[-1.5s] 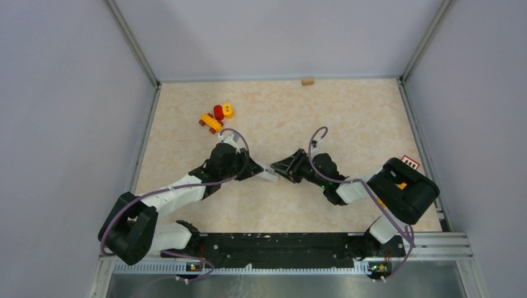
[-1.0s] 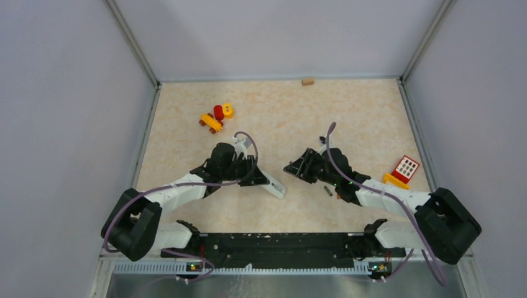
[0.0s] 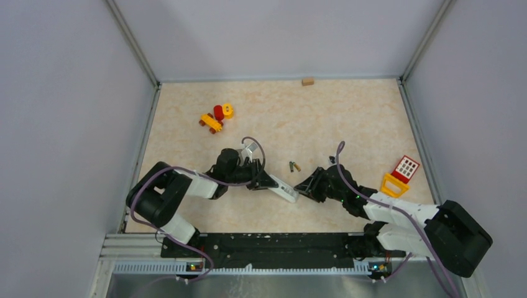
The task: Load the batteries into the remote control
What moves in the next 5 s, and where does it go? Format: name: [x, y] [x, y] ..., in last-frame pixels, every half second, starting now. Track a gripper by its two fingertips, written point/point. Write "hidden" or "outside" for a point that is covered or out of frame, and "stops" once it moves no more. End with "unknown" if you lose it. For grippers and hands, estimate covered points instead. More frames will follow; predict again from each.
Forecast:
robot's right gripper: [295, 188]/[299, 191] [292, 191]/[295, 193] [290, 191]/[293, 194] [292, 190]/[294, 192] [291, 191]/[293, 192] [291, 188]/[293, 190] [289, 189]/[292, 192] [287, 188]/[290, 190] [286, 187]/[289, 190] [287, 186]/[289, 189] [288, 179]/[291, 181]

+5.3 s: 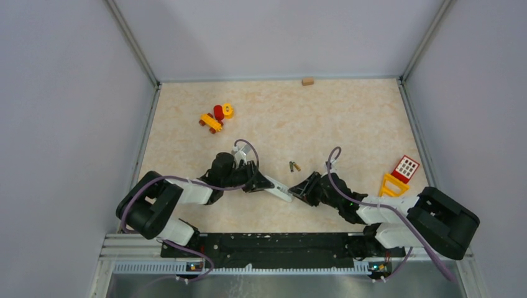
white remote control: [277, 188] [277, 188] [276, 187] [276, 187] [276, 187] [276, 185] [277, 185] [278, 181] [279, 175] [281, 173] [281, 163]
small white battery cover: [284, 191] [284, 191] [284, 191] [283, 190] [283, 190] [284, 187] [299, 191] [320, 198] stops
robot's left gripper: [271, 187]/[274, 185] [271, 186]/[273, 185] [271, 186]/[274, 185] [271, 185]/[273, 184] [271, 185]/[273, 184] [271, 185]/[273, 183] [272, 185]/[275, 184] [271, 179]/[274, 179] [278, 167]/[280, 169] [280, 172]/[280, 175] [287, 152]/[288, 159]
robot's right gripper: [290, 189]/[293, 193] [291, 192]/[292, 193] [289, 190]/[291, 192] [287, 189]/[289, 191] [287, 188]/[289, 190] [288, 187]/[290, 189] [295, 173]/[296, 174] [300, 157]/[308, 159] [291, 174]/[303, 163] [287, 188]/[291, 178] [283, 172]/[284, 170]

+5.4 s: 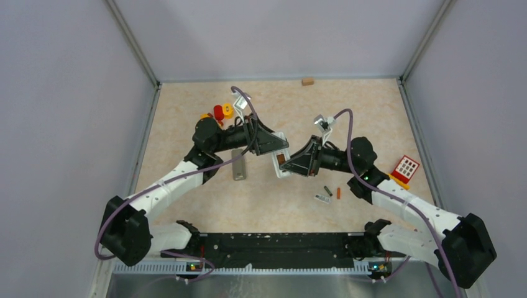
white remote control: [280, 155] [278, 153] [269, 152] [249, 153] [247, 153] [247, 153] [253, 152] [260, 145] stops
gold battery: hidden hidden hidden [296, 166] [296, 166] [296, 166] hidden [268, 138] hidden hidden hidden
robot's left gripper: [287, 139]/[288, 142] [286, 139]/[286, 140] [270, 133]/[272, 133] [249, 138]/[253, 137] [248, 138]/[252, 137] [248, 138]/[251, 137] [254, 136]/[257, 135] [261, 128]/[263, 126] [263, 134]/[264, 132] stops
robot's right gripper: [280, 164]/[281, 162] [279, 163]/[279, 161] [282, 153]/[287, 149] [297, 152]/[301, 152] [292, 164]/[297, 162] [294, 166]/[297, 164] [294, 153]/[295, 153] [270, 131]/[272, 131] [262, 135]/[263, 135] [261, 142]/[262, 141] [261, 144]/[262, 143]

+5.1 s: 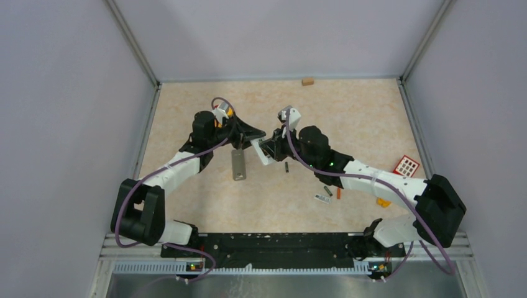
robot's left gripper: [264, 136]/[265, 133] [263, 139]/[265, 135] [263, 134]/[264, 131] [260, 136]/[262, 133] [259, 135]/[261, 133] [259, 132]/[261, 130] [256, 131]/[258, 129] [256, 129]/[258, 128] stops
robot's right gripper: [261, 144]/[262, 143] [259, 149]/[263, 146] [262, 146]/[275, 141] [260, 142]/[274, 148] [261, 147]/[274, 155] [263, 135]/[266, 152] [263, 135]/[267, 153] [264, 138]/[269, 157] [257, 134]/[260, 154] [255, 135]/[256, 152] [254, 136]/[255, 150]

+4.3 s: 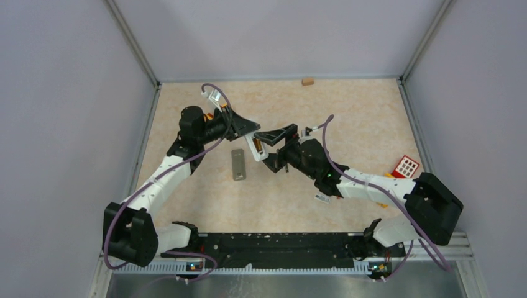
white remote control: [256, 144] [255, 143] [254, 142] [256, 148] [254, 154] [254, 155] [254, 156] [254, 156] [253, 155] [251, 153] [244, 148]
gold battery: [258, 145] [257, 144] [256, 144] [259, 149] [256, 158] [256, 159] [256, 161] [256, 161] [256, 158] [253, 155] [246, 149]
robot's left gripper: [257, 126]/[259, 125] [256, 125]/[258, 124] [255, 124]/[257, 123] [258, 129]/[260, 128] [261, 139]/[262, 139] [261, 141]/[262, 141] [260, 140]/[262, 140] [260, 140]/[262, 140] [259, 139]/[261, 140] [256, 137]/[259, 137] [249, 134]/[252, 133]
robot's right gripper: [255, 134]/[257, 153] [255, 136]/[256, 151] [254, 139]/[255, 150] [260, 139]/[265, 152] [261, 153]/[271, 151] [252, 152]/[259, 147] [253, 155]/[260, 150] [254, 157]/[261, 152] [255, 156]/[259, 152] [259, 157]/[273, 148] [283, 167]/[295, 164]

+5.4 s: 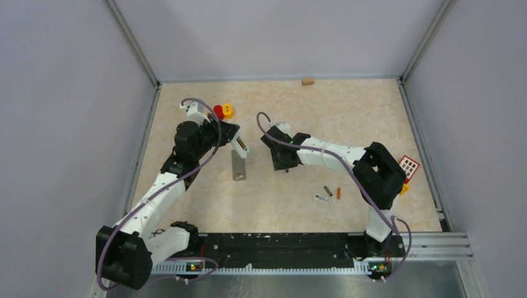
white remote control: [239, 143] [238, 144] [239, 146] [249, 146] [270, 144] [287, 146] [290, 142] [291, 142] [291, 144] [291, 143] [291, 138]
gold battery: [241, 144] [241, 145] [241, 147] [251, 147] [271, 145] [288, 147] [291, 143] [292, 144] [293, 146] hidden [293, 138]
dark green battery: [287, 167] [289, 167] [290, 166] [289, 163] [284, 153] [292, 148] [295, 144] [296, 145] hidden hidden [296, 137]
robot's left gripper: [234, 127]/[238, 126] [233, 128]/[237, 127] [234, 129]/[237, 127] [246, 132]/[249, 131] [272, 129]/[273, 128] [288, 128]/[288, 127] [291, 126]/[291, 124] [293, 127]/[293, 125] [295, 130]/[295, 127] [295, 130]/[295, 128] [295, 127]/[294, 123]
robot's right gripper: [280, 166]/[287, 165] [286, 166]/[290, 166] [287, 166]/[289, 166] [290, 157]/[291, 157] [282, 148]/[283, 147] [288, 139]/[289, 139] [296, 147]/[296, 147] [295, 147]/[296, 146] [293, 147]/[296, 146] [287, 147]/[301, 143] [296, 141]/[313, 141]

